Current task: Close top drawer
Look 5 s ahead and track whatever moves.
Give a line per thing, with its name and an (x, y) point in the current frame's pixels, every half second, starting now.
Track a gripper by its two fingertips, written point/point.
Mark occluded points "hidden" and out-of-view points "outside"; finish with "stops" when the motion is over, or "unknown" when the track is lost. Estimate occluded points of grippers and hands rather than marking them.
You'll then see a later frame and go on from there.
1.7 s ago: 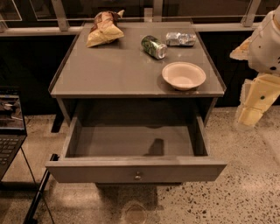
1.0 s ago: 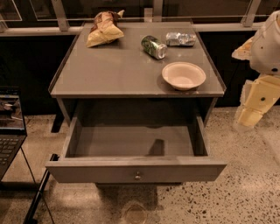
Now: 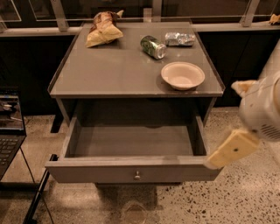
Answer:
robot gripper: (207, 165)/(232, 86) (193, 151)/(212, 110) (195, 136)/(199, 129) (196, 136)/(199, 130) (197, 148)/(201, 142) (198, 166)/(202, 160) (197, 181)/(202, 177) (196, 192)/(201, 188) (193, 193)/(198, 189) (190, 194)/(195, 190) (189, 191)/(194, 187)

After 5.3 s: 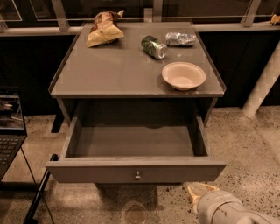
robot gripper: (189, 187)/(195, 183) (190, 183)/(196, 180) (191, 178)/(197, 175) (193, 172)/(198, 170) (194, 167)/(199, 165) (190, 162)/(195, 160) (186, 158)/(191, 155) (187, 157)/(192, 155) (187, 156)/(192, 154) (189, 158)/(194, 156) (193, 162)/(199, 160)

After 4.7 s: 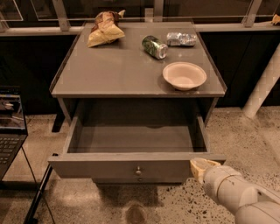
gray top drawer: (137, 139) (137, 139) (137, 137) (137, 135) (137, 131) (137, 130) (137, 126) (137, 122) (137, 121) (137, 119) (137, 118)
robot gripper: (191, 161)/(196, 158) (195, 163)/(200, 161) (195, 162)/(200, 160) (194, 160)/(199, 158) (195, 156)/(200, 154) (194, 147)/(200, 145) (196, 140)/(201, 139) (197, 133)/(202, 132) (197, 127)/(202, 126) (198, 124)/(203, 122) (198, 119)/(203, 118)

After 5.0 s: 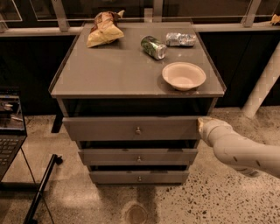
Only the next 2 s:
robot gripper: (198, 119)/(203, 118) (198, 128)/(203, 127) (198, 133)/(203, 132) (195, 135)/(205, 133) (188, 135)/(213, 133)

